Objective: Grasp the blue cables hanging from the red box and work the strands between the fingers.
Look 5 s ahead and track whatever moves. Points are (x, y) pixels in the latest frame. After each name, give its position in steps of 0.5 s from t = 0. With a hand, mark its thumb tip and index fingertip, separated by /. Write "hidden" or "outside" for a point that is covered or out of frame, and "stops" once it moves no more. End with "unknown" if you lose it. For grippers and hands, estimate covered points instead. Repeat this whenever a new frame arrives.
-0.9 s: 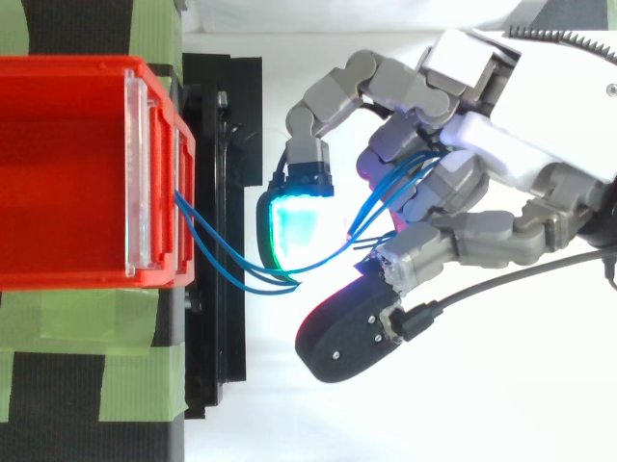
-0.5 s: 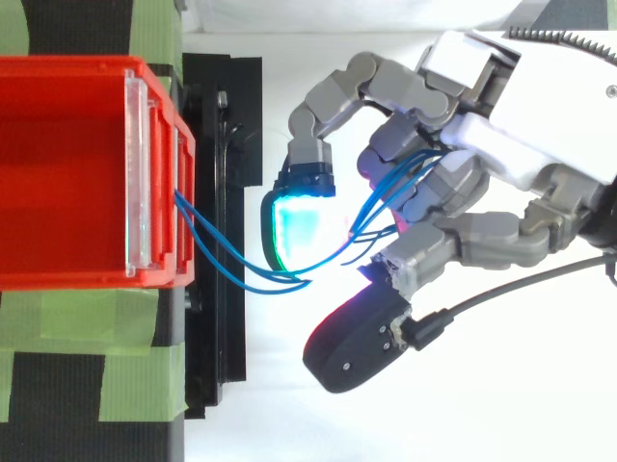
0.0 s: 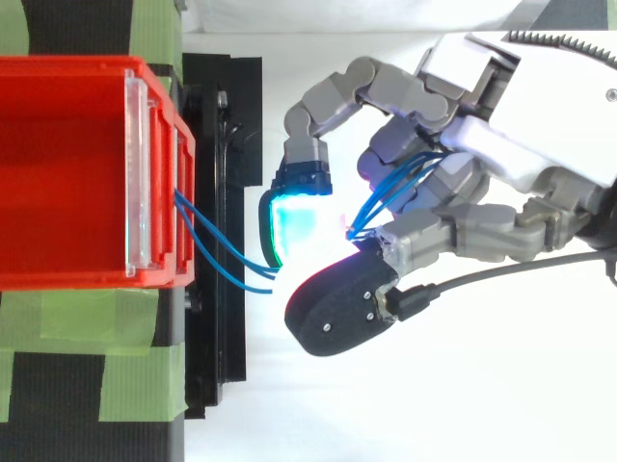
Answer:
robot hand: (284, 322)/(301, 275) (259, 304)/(295, 273) (257, 304)/(296, 274) (255, 308)/(296, 278) (256, 311)/(297, 280) (258, 312)/(298, 281) (258, 312)/(299, 281) (260, 307)/(300, 280) (263, 299)/(303, 278) (263, 294)/(304, 277) (260, 292)/(303, 278)

